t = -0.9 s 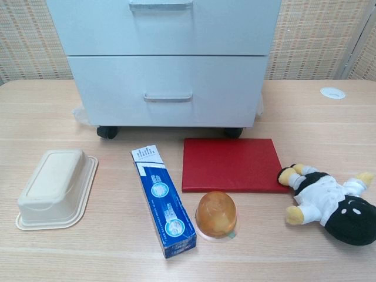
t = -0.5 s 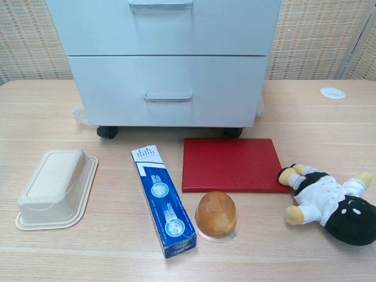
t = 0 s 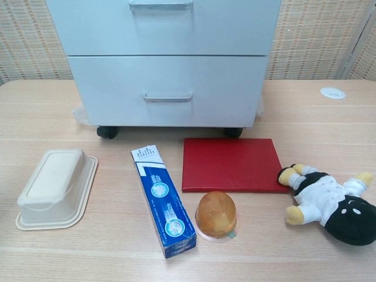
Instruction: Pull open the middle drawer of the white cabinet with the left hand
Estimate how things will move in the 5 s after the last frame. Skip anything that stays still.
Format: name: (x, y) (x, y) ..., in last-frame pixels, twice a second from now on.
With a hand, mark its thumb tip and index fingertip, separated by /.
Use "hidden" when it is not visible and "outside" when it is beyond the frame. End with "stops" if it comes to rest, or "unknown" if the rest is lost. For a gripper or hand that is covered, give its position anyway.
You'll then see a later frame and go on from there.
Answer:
white cabinet drawer with metal handle: (164, 18) (164, 18) (164, 18) (164, 18) (164, 19) (163, 22) (161, 27) (158, 32) (156, 36) (154, 41) (154, 41)
left robot hand: outside (57, 38)/(86, 8) (119, 22)/(138, 0) (130, 21)/(147, 1) (139, 21)/(154, 4) (137, 25)/(153, 10) (133, 31)/(148, 15) (130, 35)/(150, 18) (127, 39)/(153, 21) (122, 36)/(152, 19) (68, 0)/(72, 8)

